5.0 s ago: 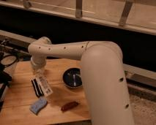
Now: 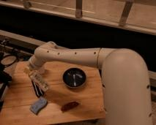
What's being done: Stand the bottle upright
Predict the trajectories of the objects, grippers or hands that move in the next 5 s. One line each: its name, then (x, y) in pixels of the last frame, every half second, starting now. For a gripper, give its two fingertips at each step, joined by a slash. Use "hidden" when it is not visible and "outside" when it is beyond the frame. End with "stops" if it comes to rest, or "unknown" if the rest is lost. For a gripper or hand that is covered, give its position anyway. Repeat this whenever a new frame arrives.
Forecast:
clear bottle with white label: (39, 80) (39, 79) (39, 78) (40, 77) (40, 76) (41, 75) (41, 74) (42, 73) (42, 72) (42, 71) (43, 70)
robot's right gripper: (29, 72)/(30, 71) (37, 66)/(38, 65) (37, 66)/(38, 65) (37, 66)/(38, 65) (36, 67)/(37, 66) (36, 67)/(37, 66) (35, 68)/(36, 67) (35, 68)/(35, 67) (34, 68)/(35, 67) (33, 67)/(34, 66) (38, 62)/(39, 61)

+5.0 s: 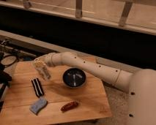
clear bottle with white label: (43, 70) (43, 70) (42, 70) (42, 70) (41, 70) (41, 70) (41, 69) (40, 69) stops
robot's right gripper: (38, 62)/(39, 61) (40, 62)/(40, 61) (39, 62)/(40, 62) (38, 63)/(39, 62) (37, 62)/(38, 62) (36, 63)/(37, 61) (35, 63)/(37, 62) (35, 64)/(36, 62) (34, 64)/(36, 62) (33, 65)/(35, 63) (35, 62)/(37, 60)

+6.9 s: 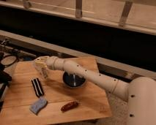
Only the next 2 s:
clear bottle with white label: (42, 70) (41, 70) (41, 71) (46, 72) (48, 73)
robot's right gripper: (39, 62)/(40, 60) (38, 62)/(39, 60) (37, 62)/(38, 61) (41, 63)/(43, 62) (45, 65)/(47, 64)

